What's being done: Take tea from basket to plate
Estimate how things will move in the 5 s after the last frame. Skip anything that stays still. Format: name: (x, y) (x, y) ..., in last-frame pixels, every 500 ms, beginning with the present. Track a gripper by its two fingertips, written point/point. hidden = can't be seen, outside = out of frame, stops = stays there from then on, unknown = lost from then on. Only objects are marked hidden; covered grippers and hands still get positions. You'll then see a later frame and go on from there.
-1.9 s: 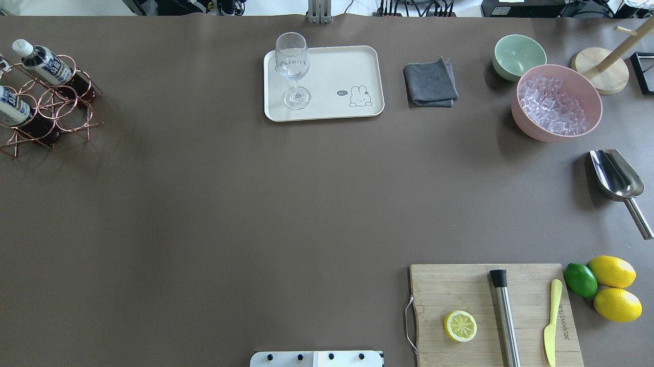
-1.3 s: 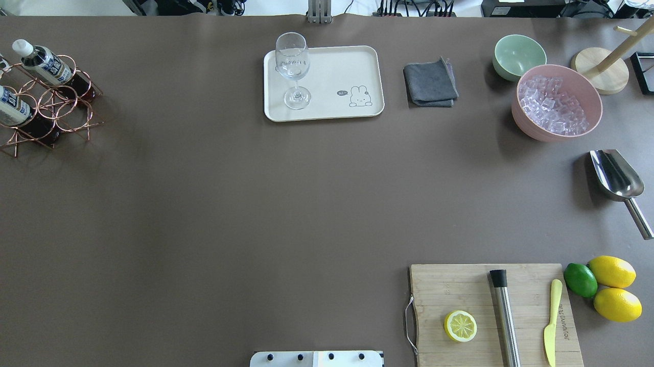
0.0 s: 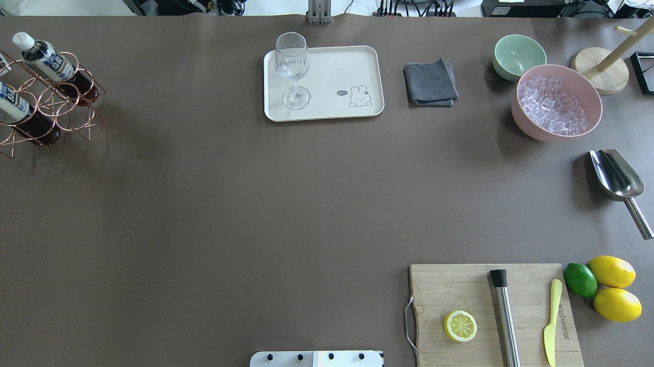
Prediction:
copper wire basket: (32, 102) (53, 105) (94, 114) (138, 124) (223, 155) (289, 181) (291, 194) (307, 191) (308, 190) (306, 187) (304, 185)
white-capped tea bottle: (58, 70) (88, 75) (138, 84) (178, 94) (259, 120) (323, 143) (329, 162) (354, 170) (355, 170) (350, 165) (345, 160)
white-capped tea bottle: (16, 109) (40, 114) (85, 127) (130, 141) (216, 173) (285, 199) (287, 212) (301, 206) (301, 204) stops
white-capped tea bottle: hidden hidden (50, 91) (93, 103) (172, 138) (236, 167) (241, 175) (263, 167) (264, 166) (258, 165) (252, 163)
robot's left gripper: outside outside (32, 34)/(32, 46) (113, 63)/(113, 75) (195, 82)/(197, 94) (261, 117)/(264, 129) (278, 134)/(280, 146) (294, 166)/(295, 178) (293, 166)/(295, 179) (290, 155)/(291, 168) (288, 150)/(290, 163)
robot's right gripper: outside outside outside outside (632, 28)/outside (593, 35)/(614, 11) (553, 70)/(566, 39) (523, 93)/(533, 62) (442, 111)/(453, 75) (417, 139)/(421, 94) (403, 161)/(403, 115)

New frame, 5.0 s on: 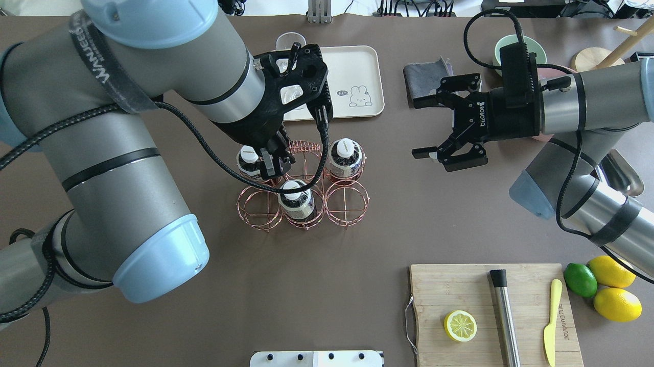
white-capped tea bottle: (345, 160) (345, 160) (345, 159) (345, 159) (345, 158) (344, 160) (343, 161) (343, 159) (342, 149) (343, 125) (346, 95)
robot's right gripper: (403, 161)/(403, 114) (377, 169)/(379, 122) (365, 163)/(368, 116) (347, 170)/(351, 124) (344, 173)/(350, 128) (336, 173)/(342, 135) (331, 160)/(333, 144) (327, 154)/(329, 139) (324, 136)/(327, 119) (314, 126)/(317, 107) (325, 82)/(330, 63)

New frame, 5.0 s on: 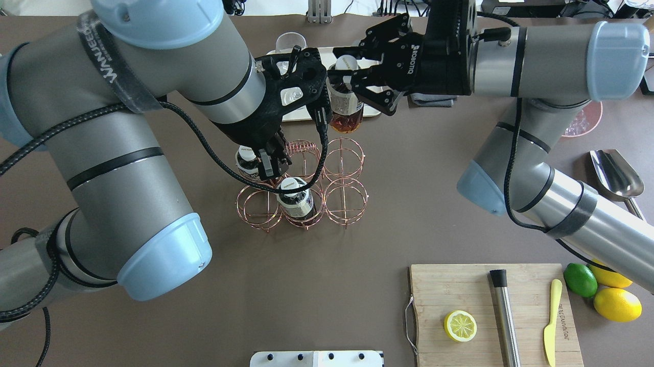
copper wire basket: (302, 182) (302, 182) (298, 181) (294, 179) (272, 145) (209, 132) (185, 124) (84, 114) (45, 103) (22, 119) (20, 110)
white-capped tea bottle: (345, 96) (375, 58) (361, 52) (343, 50) (346, 56) (349, 53) (351, 51) (354, 50) (348, 57) stops
white-capped tea bottle: (296, 199) (295, 199) (292, 199) (289, 200) (268, 168) (200, 153) (176, 143) (73, 134) (27, 121) (5, 141) (2, 125)
white-capped tea bottle: (251, 163) (250, 162) (248, 165) (245, 168) (225, 136) (157, 119) (132, 110) hidden hidden hidden hidden
robot's left gripper: (285, 153)/(286, 165) (283, 153)/(285, 165) (280, 148)/(282, 160) (264, 121)/(265, 133) (237, 95)/(238, 108) (163, 63)/(163, 75) (48, 50)/(48, 63) outside outside outside outside
robot's right gripper: (324, 83)/(329, 64) (365, 13)/outside outside (328, 4)/outside (336, 15)/(348, 9) (339, 14)/(351, 9) (348, 7)/(360, 2) (345, 17)/(357, 11) (340, 21)/(352, 16) (340, 23)/(353, 17) (334, 25)/(367, 10)

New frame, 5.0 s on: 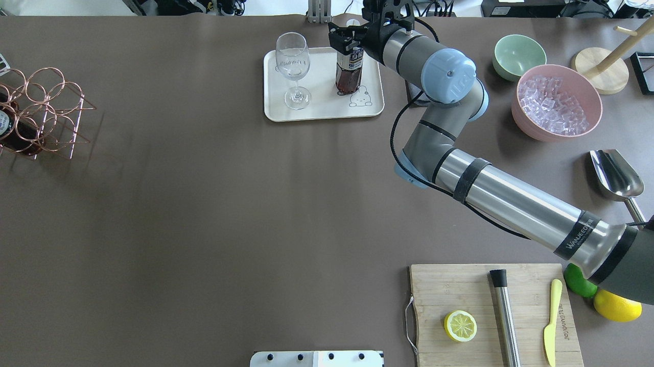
robot's right gripper: (334, 25)/(367, 10) (347, 15)/outside (405, 23)/(440, 1) (484, 54)/(520, 28) (547, 99)/(589, 79) (621, 138)/outside outside outside outside outside outside

